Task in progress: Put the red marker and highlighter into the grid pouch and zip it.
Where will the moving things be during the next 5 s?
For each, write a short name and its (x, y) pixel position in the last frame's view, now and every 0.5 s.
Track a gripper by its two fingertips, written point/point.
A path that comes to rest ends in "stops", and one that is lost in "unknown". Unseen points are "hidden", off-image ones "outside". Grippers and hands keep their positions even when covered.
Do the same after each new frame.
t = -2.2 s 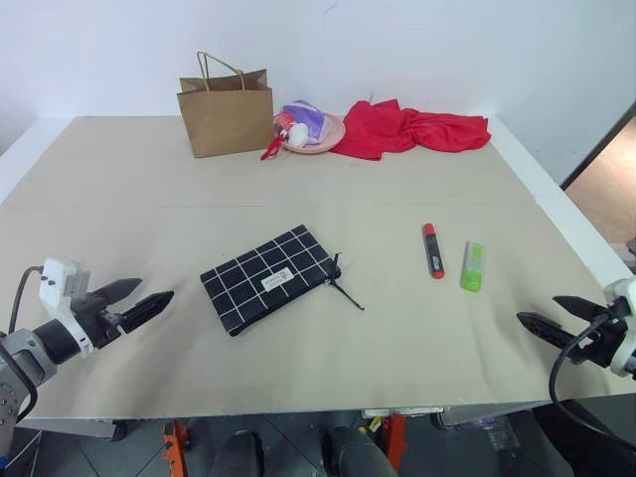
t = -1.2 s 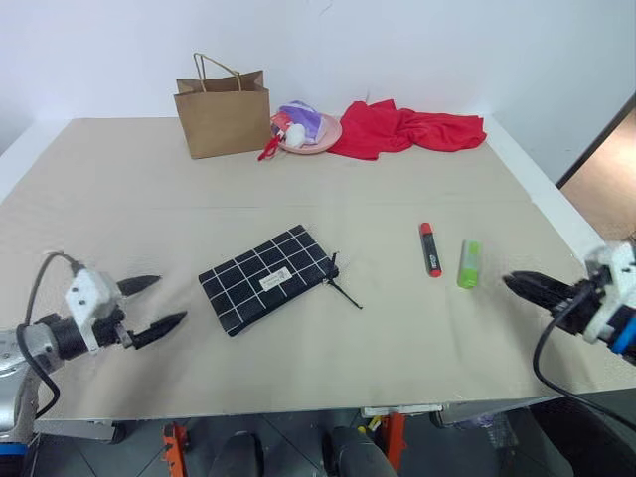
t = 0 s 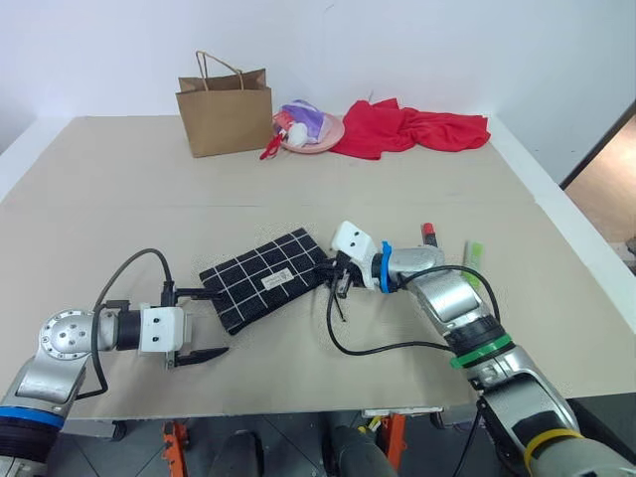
black grid zipper pouch: (268, 279) (271, 276) (272, 275) (272, 274) (283, 253) (296, 227) (298, 226) (298, 227) stops
left gripper: (227, 294)/(230, 349) (237, 281)/(245, 325) (253, 279)/(261, 309) (264, 290)/(269, 299) (277, 264)/(280, 269) (289, 230)/(291, 234) (291, 229)/(293, 233) (291, 231)/(293, 235) (288, 234)/(290, 239) stops
right gripper: (317, 264)/(313, 269) (317, 261)/(313, 265) (318, 260)/(314, 264) (318, 260)/(314, 264) (338, 245)/(329, 254) (364, 227)/(347, 241) (355, 232)/(337, 246) (347, 229)/(334, 238) (319, 241)/(315, 245) (299, 245)/(296, 249) (293, 241)/(290, 245)

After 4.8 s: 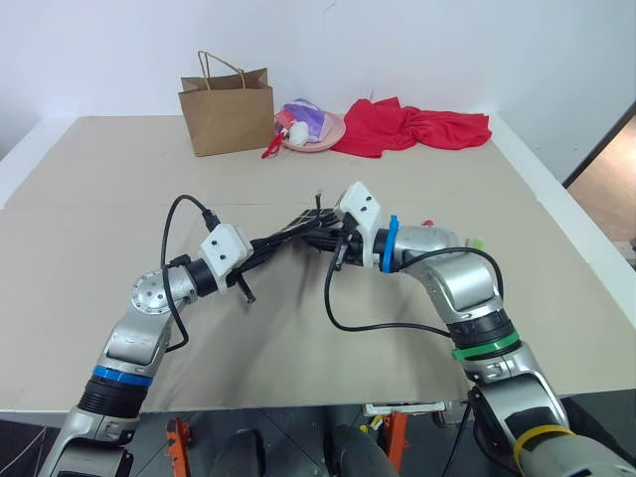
black grid zipper pouch: (296, 231) (296, 231) (297, 230) (304, 235) (306, 239) (309, 237) (310, 238) (312, 244) (313, 254) (313, 259) (313, 259)
green highlighter: (473, 266) (473, 266) hidden (473, 266) (473, 266) (473, 266) (475, 260) (478, 235) (416, 249) (408, 251) (397, 257)
left gripper: (287, 236)/(289, 241) (287, 237)/(289, 242) (281, 236)/(283, 242) (275, 237)/(278, 243) (277, 243)/(280, 249) (280, 243)/(283, 249) (281, 244)/(284, 250) (283, 248)/(286, 254) (285, 258)/(288, 264) (286, 269)/(289, 275) (286, 270)/(289, 276)
right gripper: (303, 234)/(300, 237) (278, 254)/(275, 259) (334, 235)/(324, 255) (482, 260)/(461, 272) (483, 256)/(460, 261) (484, 260)/(450, 261) (478, 255)/(456, 258) (480, 231)/(463, 238) (407, 238)/(399, 260) (398, 239)/(392, 262) (387, 247)/(382, 268)

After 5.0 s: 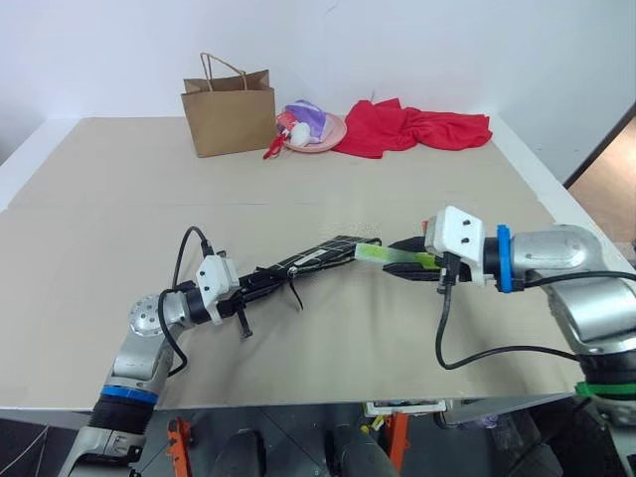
black grid zipper pouch: (313, 259) (314, 257) (313, 256) (301, 270) (312, 260) (313, 262) (316, 257) (319, 257) (320, 261) (317, 265) (312, 270)
red and black marker: (433, 250) hidden (433, 250) (433, 250) (433, 250) (433, 250) (435, 248) (433, 246) (416, 247) (377, 265) (343, 276)
green highlighter: (397, 257) (391, 258) (358, 253) (327, 277) (330, 252) (330, 255) (333, 253) (337, 256) (339, 258) stops
right gripper: (388, 246)/(383, 268) (382, 247)/(377, 269) (347, 241)/(347, 263) (309, 268)/(310, 291) (335, 234)/(336, 278) (454, 208)/(427, 236) (438, 238)/(416, 257) (439, 242)/(425, 254) (425, 242)/(418, 258) (379, 259)/(376, 275) (329, 270)/(330, 284)

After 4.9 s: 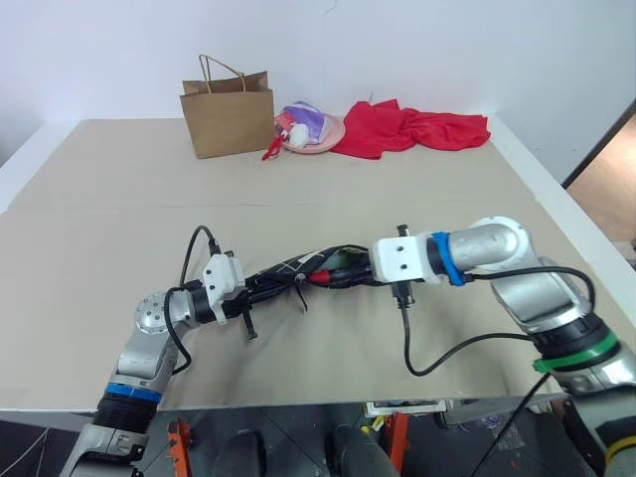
black grid zipper pouch: (313, 270) (310, 269) (314, 266) (309, 250) (307, 239) (310, 238) (317, 246) (318, 241) (322, 259) (325, 278) (327, 285)
red and black marker: (343, 276) hidden (322, 263) (317, 251) (315, 239) (318, 238) hidden hidden hidden hidden hidden
green highlighter: (335, 261) hidden hidden (319, 244) (316, 235) hidden hidden hidden hidden hidden hidden
left gripper: (291, 276)/(294, 282) (291, 276)/(294, 282) (288, 277)/(291, 283) (285, 261)/(288, 267) (283, 249)/(286, 255) (287, 249)/(290, 255) (294, 255)/(297, 261) (294, 246)/(297, 252) (278, 245)/(289, 259) (262, 243)/(281, 265) (230, 246)/(251, 263)
right gripper: (335, 270)/(335, 284) (307, 266)/(309, 284) (394, 250)/(389, 283) (345, 289)/(333, 311) (303, 266)/(289, 283) (295, 265)/(292, 270) (397, 247)/(394, 251) (409, 243)/(393, 257) (443, 251)/(424, 266) (476, 258)/(455, 276) (491, 262)/(469, 279)

